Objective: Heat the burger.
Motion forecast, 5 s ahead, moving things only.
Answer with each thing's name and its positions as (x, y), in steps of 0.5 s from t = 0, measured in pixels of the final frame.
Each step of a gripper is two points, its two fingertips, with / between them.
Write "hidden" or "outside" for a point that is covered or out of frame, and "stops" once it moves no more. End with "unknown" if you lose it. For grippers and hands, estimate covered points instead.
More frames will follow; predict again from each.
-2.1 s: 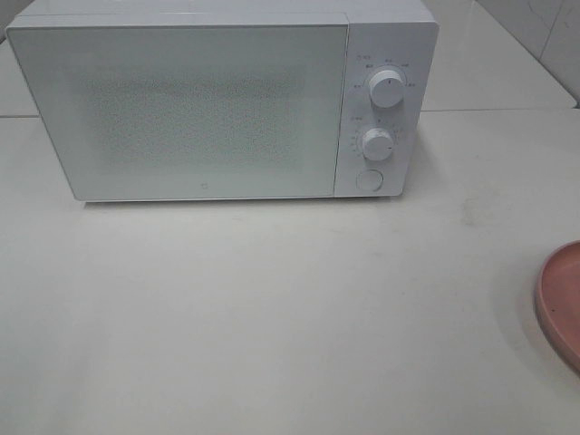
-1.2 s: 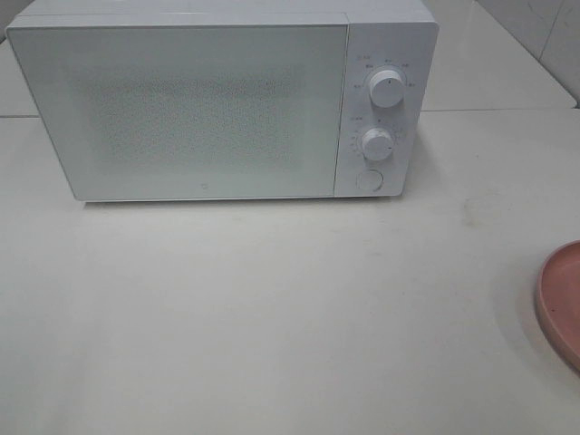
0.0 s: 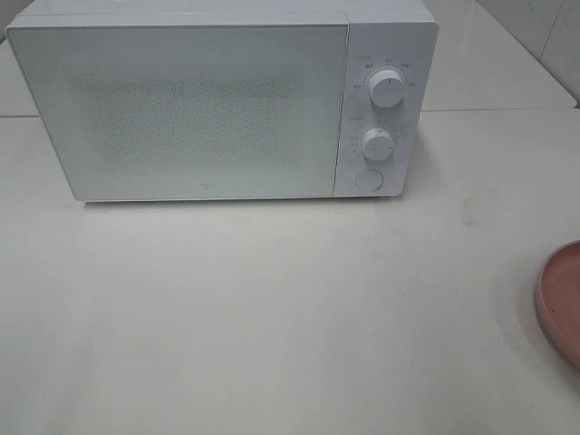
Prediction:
black robot gripper: outside outside (465, 158)/(471, 152) (398, 169)/(405, 163) (376, 177)/(384, 173) (377, 174)/(384, 173) (393, 171)/(398, 175) (400, 180)/(404, 185) (390, 196)/(394, 202) (383, 198)/(386, 204) (377, 190)/(380, 196)

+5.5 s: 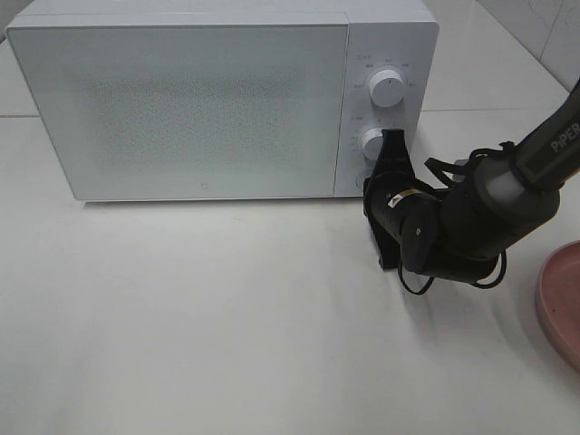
white microwave door: (188, 111) (188, 111) (178, 136) (156, 166) (132, 188) stops
black robot gripper: (372, 182)/(374, 188) (368, 180)/(370, 185) (366, 178)/(368, 183) (365, 178)/(368, 183) (365, 178)/(368, 183) (371, 176)/(373, 181) (361, 186)/(363, 192) (385, 247)/(392, 251) (439, 273)/(447, 275) (495, 276)/(503, 278) (531, 279)/(545, 278)

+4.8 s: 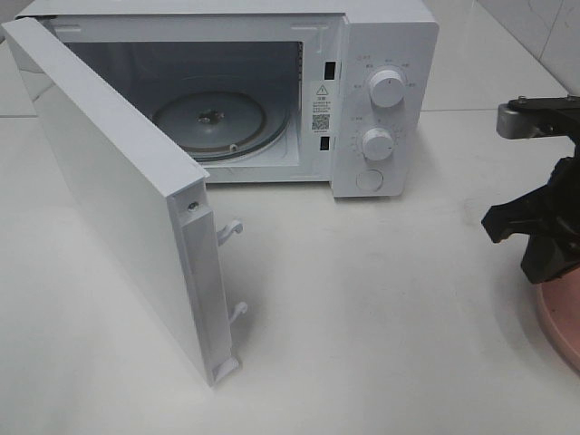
pink plate: (564, 304) (564, 304) (564, 304) (564, 304) (564, 304) (564, 304) (567, 308) (568, 309) (576, 317) hidden hidden
black robot gripper: (528, 277)/(536, 280) (535, 280)/(558, 275) (542, 284)/(578, 270) (518, 300)/(578, 283) (506, 320)/(578, 296) (512, 340)/(578, 314) (539, 339)/(566, 328) (546, 339)/(562, 330) (567, 338)/(578, 329) (578, 323)/(578, 315) (578, 324)/(578, 316)

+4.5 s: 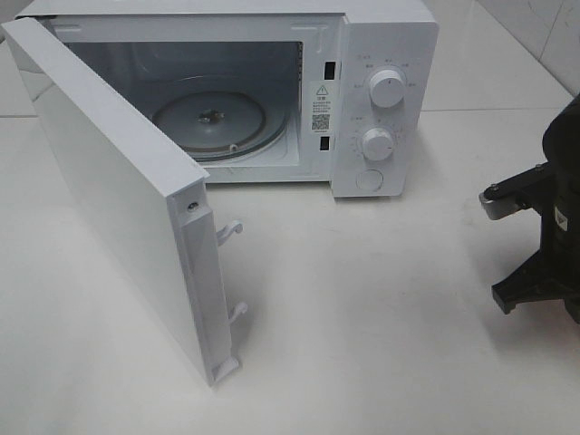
pink plate: hidden hidden (571, 276) (561, 265) (545, 256) (511, 252) (466, 247) (419, 243) (376, 242) (371, 235) (353, 210)
burger: hidden hidden hidden (571, 208) (557, 205) (513, 200) (456, 195) (397, 191) (347, 195) (342, 192) (321, 168)
black robot gripper: (578, 323)/(578, 315) (578, 324)/(578, 316) (578, 320)/(578, 311) (575, 312)/(578, 300) (564, 301)/(571, 287) (539, 292)/(545, 278) (506, 286)/(510, 270) (472, 280)/(474, 264) (439, 276)/(442, 259) (440, 263)/(444, 247) (431, 227)/(435, 211)

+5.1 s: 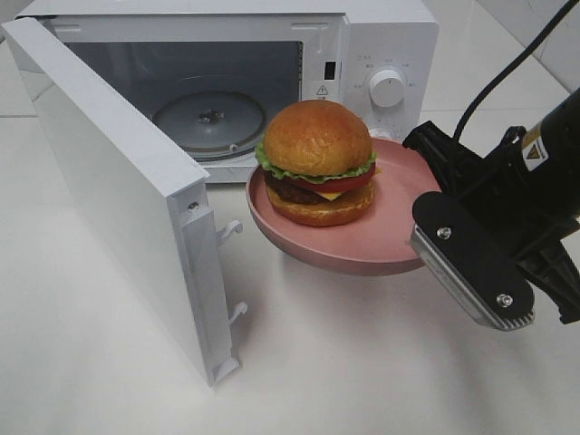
pink plate: (349, 205) (325, 201) (285, 176) (256, 167) (231, 162) (217, 148) (208, 132) (209, 120) (207, 111) (207, 109) (208, 114)
burger: (317, 163) (292, 160) (256, 137) (232, 131) (211, 130) (196, 118) (189, 99) (190, 87) (187, 82) (187, 83) (189, 87)
black robot gripper: (430, 219)/(433, 204) (408, 217)/(411, 202) (357, 188)/(361, 174) (315, 178)/(319, 164) (285, 169)/(288, 156) (261, 152)/(264, 140) (246, 139)/(249, 128) (239, 132)/(241, 121) (230, 125)/(232, 115) (224, 121)/(226, 111) (230, 136)/(230, 114)

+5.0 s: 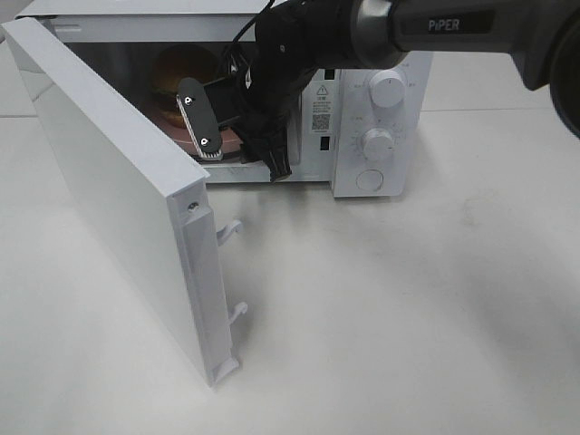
black robot gripper: (230, 136)/(230, 114) (250, 167)/(245, 115) (278, 202)/(264, 114) (302, 210)/(293, 106) (319, 219)/(325, 118) (360, 233)/(389, 143) (412, 235)/(464, 170) outside outside outside outside

